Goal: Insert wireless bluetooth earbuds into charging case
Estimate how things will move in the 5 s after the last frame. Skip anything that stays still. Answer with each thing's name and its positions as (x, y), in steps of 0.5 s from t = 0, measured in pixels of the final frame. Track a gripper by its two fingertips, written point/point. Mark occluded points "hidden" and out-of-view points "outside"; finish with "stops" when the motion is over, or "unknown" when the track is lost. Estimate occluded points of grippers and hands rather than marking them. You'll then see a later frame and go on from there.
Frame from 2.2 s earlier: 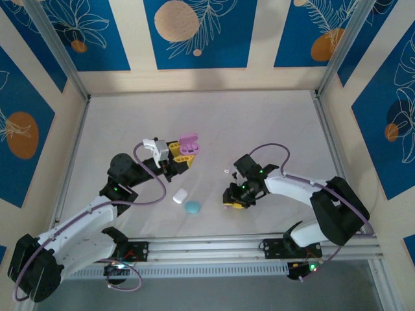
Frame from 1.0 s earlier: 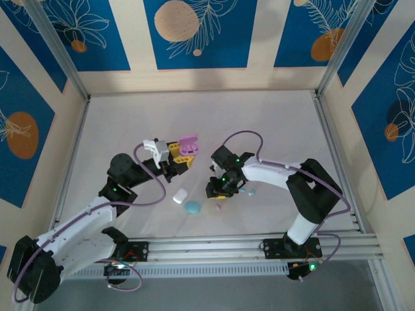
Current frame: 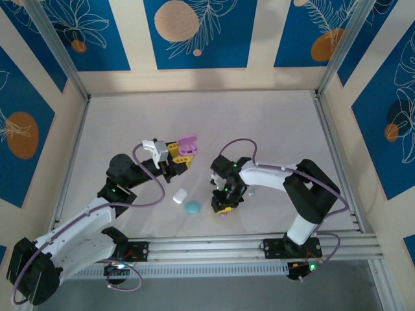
pink charging case: (187, 145) (187, 145) (187, 145) (187, 145) (187, 145) (187, 145) (187, 145) (189, 145) (195, 147) (201, 148) (206, 149)
robot's left gripper: (188, 146)/(192, 154) (188, 146)/(192, 154) (187, 146)/(192, 154) (187, 146)/(192, 154) (187, 146)/(192, 154) (187, 146)/(192, 154) (187, 146)/(192, 154) (187, 146)/(192, 154) (188, 146)/(192, 154) (193, 146)/(198, 154) (205, 149)/(209, 156)
robot's right gripper: (221, 207)/(227, 205) (217, 200)/(223, 198) (222, 205)/(228, 203) (226, 209)/(233, 206) (225, 208)/(231, 205) (225, 212)/(230, 208) (225, 211)/(231, 207) (230, 206)/(235, 203) (231, 200)/(235, 198) (232, 161)/(237, 160) (216, 140)/(221, 139)

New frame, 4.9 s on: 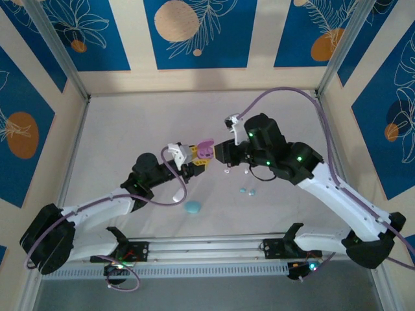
pink charging case: (206, 149) (206, 146) (207, 145) (207, 144) (207, 144) (208, 145) (210, 148) (213, 150) (215, 152) (222, 151) (219, 143)
robot's left gripper: (205, 150)/(209, 157) (205, 147)/(210, 154) (206, 145)/(211, 152) (206, 145)/(211, 152) (206, 145)/(211, 151) (205, 145)/(211, 152) (207, 149)/(211, 158) (212, 147)/(216, 155) (214, 145)/(219, 156) (203, 139)/(216, 157) (179, 137)/(199, 149)
robot's right gripper: (221, 140)/(225, 139) (210, 140)/(214, 138) (208, 139)/(213, 137) (207, 140)/(214, 139) (208, 139)/(217, 137) (221, 127)/(231, 126) (211, 129)/(221, 129) (216, 141)/(223, 143) (215, 141)/(217, 143) (229, 140)/(232, 143) (226, 142)/(230, 145)

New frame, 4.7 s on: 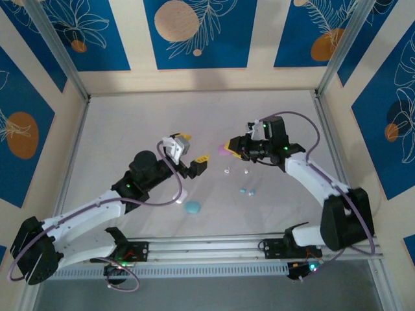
pink charging case: (226, 150) (214, 139) (204, 150) (210, 150) hidden hidden hidden hidden hidden hidden (214, 152)
robot's left gripper: (190, 137)/(207, 153) (177, 142)/(197, 153) (163, 146)/(185, 152) (160, 152)/(182, 157) (157, 153)/(180, 159) (128, 159)/(152, 156) (113, 167)/(137, 160) (112, 168)/(137, 161) (112, 168)/(136, 161) (112, 168)/(136, 161) (117, 167)/(140, 161)
robot's right gripper: (231, 143)/(234, 146) (218, 134)/(222, 137) (208, 144)/(212, 146) (213, 144)/(221, 147) (219, 145)/(229, 147) (193, 171)/(200, 162) (190, 181)/(188, 168) (188, 190)/(183, 176) (189, 196)/(183, 183) (188, 197)/(183, 186) (193, 192)/(191, 183)

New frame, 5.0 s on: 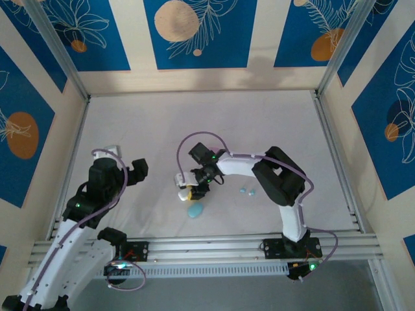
white charging case: (185, 193) (195, 174) (197, 157) (197, 157) (196, 157) (196, 155) (196, 152) (196, 150) (196, 150) (196, 147) (196, 146)
robot's left gripper: (116, 167)/(140, 161) (151, 156)/(166, 154) (180, 155)/(189, 158) (192, 158)/(197, 161) (195, 157)/(197, 158) (187, 153)/(189, 157) (192, 149)/(193, 153) (195, 148)/(196, 152) (196, 147)/(197, 152) (196, 146)/(198, 153) (197, 144)/(198, 151)
robot's right gripper: (193, 192)/(191, 183) (201, 172)/(203, 162) (202, 155)/(207, 145) (201, 154)/(206, 143) (200, 156)/(206, 143) (213, 138)/(222, 131) (201, 144)/(207, 137) (201, 144)/(204, 138) (201, 140)/(203, 137) stops

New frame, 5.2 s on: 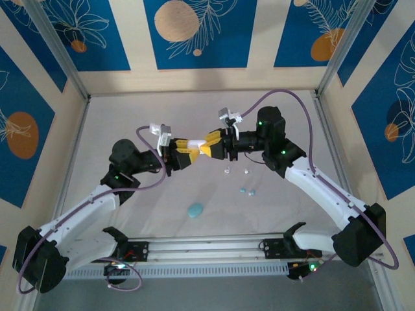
white charging case: (196, 146) (198, 146) (195, 145) (188, 143) (183, 144) stops
robot's left gripper: (197, 145)/(198, 150) (198, 148)/(199, 152) (194, 147)/(195, 150) (188, 146)/(190, 149) (183, 147)/(185, 150) stops
robot's right gripper: (202, 138)/(203, 134) (206, 131)/(211, 125) (219, 120)/(227, 117) (245, 144)/(254, 147) (221, 154)/(230, 155) (225, 161)/(234, 161) (226, 168)/(236, 168) (225, 175)/(234, 174) (227, 168)/(236, 166) (227, 172)/(235, 169) (229, 171)/(234, 169)

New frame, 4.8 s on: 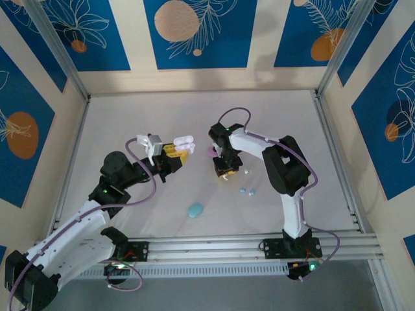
white charging case: (184, 144) (184, 145) (188, 144) (192, 143) (196, 143) hidden hidden (194, 143) stops
robot's left gripper: (184, 148)/(186, 151) (184, 148)/(186, 152) (187, 146)/(189, 149) (194, 146)/(196, 149) stops
robot's right gripper: (227, 171)/(234, 169) (228, 170)/(233, 169) (223, 136)/(229, 137) (212, 131)/(217, 133) (202, 128)/(206, 130) (196, 130)/(202, 131) (191, 132)/(198, 132) (193, 132)/(201, 132) (195, 130)/(205, 130) (191, 134)/(199, 132) (191, 134)/(201, 131)

